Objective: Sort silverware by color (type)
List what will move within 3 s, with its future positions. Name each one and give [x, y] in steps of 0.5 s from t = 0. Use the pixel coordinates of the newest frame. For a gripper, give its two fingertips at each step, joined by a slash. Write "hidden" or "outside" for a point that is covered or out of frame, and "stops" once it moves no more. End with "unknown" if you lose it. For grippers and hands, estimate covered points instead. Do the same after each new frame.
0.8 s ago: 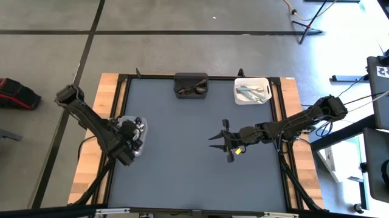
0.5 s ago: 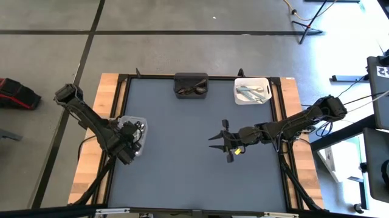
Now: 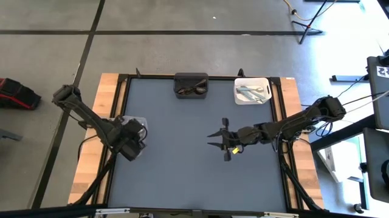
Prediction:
robot's left gripper: [135, 129]/[138, 133] [165, 119]/[166, 121] [161, 125]/[161, 125] [157, 126]/[157, 126] stops
robot's right gripper: [207, 143]/[207, 137] [218, 124]/[218, 122] [231, 123]/[231, 123] [239, 121]/[239, 121] [244, 118]/[244, 117] stops

